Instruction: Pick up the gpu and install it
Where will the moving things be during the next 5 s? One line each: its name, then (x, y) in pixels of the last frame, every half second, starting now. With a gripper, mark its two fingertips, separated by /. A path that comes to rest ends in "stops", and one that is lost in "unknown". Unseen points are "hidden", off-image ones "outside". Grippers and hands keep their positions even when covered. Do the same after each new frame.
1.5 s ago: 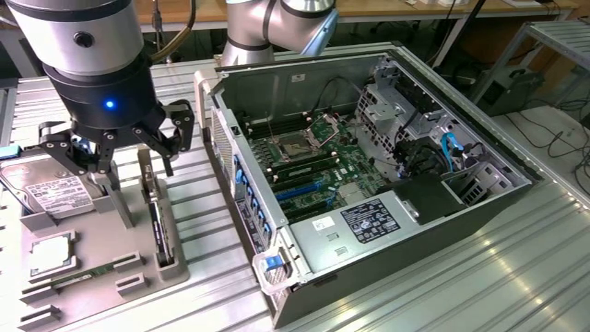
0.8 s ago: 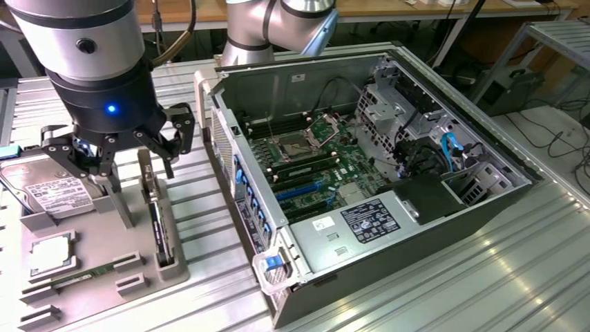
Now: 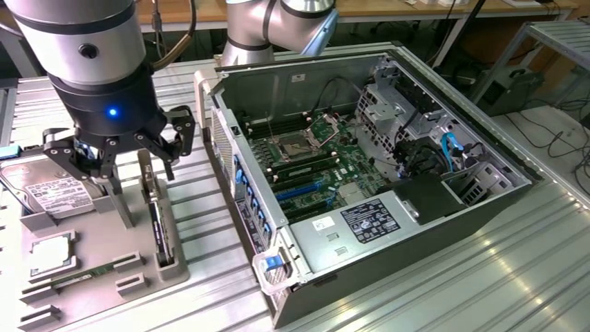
gripper: (168, 176)/(122, 188) (169, 178)/(122, 190) (169, 179)/(123, 192) (170, 181)/(124, 193) (170, 183)/(125, 195) (170, 184)/(125, 197) (171, 186)/(126, 199) (172, 188)/(127, 201) stops

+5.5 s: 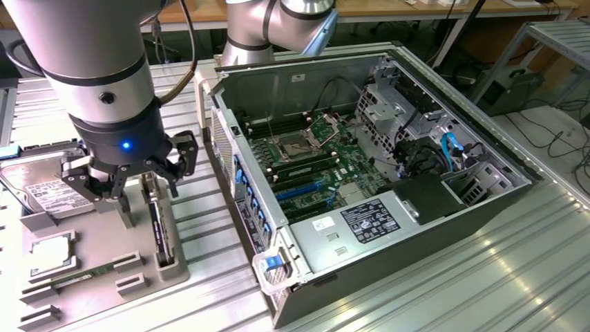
gripper: (173, 193)/(130, 206) (173, 194)/(130, 207) (173, 195)/(130, 208) (173, 196)/(131, 209) (174, 198)/(132, 211) (174, 199)/(132, 213) (174, 200)/(132, 214) stops

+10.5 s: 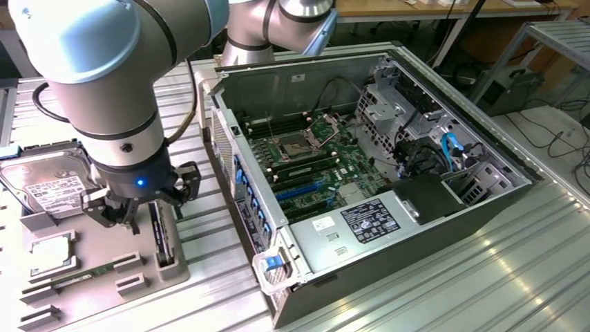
graphics card: (159, 224) (159, 224) (159, 224) (159, 224) (159, 224) (159, 224) (159, 224) (159, 223) (158, 220) (156, 217) (154, 212)
gripper: (178, 215)/(139, 228) (178, 216)/(140, 228) (173, 218)/(144, 228) (167, 221)/(151, 226) (165, 222)/(153, 226) (165, 222)/(153, 226) (165, 222)/(153, 226) (165, 221)/(153, 224) (164, 218)/(152, 222) (163, 215)/(151, 219) (161, 211)/(149, 215)

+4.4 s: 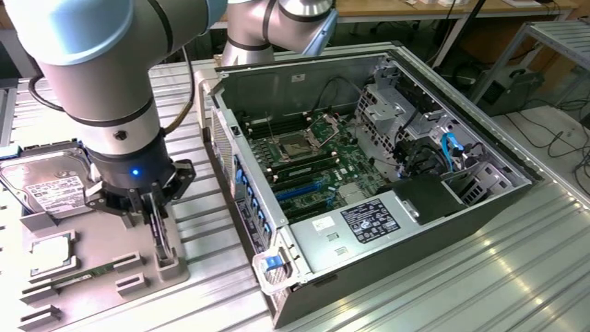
graphics card: (157, 218) (155, 213) (153, 208) (152, 205) (152, 205) (152, 204) (152, 202) (151, 200) stops
gripper: (163, 216)/(151, 220) (162, 212)/(149, 216) (160, 207)/(147, 211) (159, 204)/(146, 208) (159, 204)/(146, 208) (159, 203)/(146, 207) (158, 202)/(145, 206) (158, 200)/(144, 204) stops

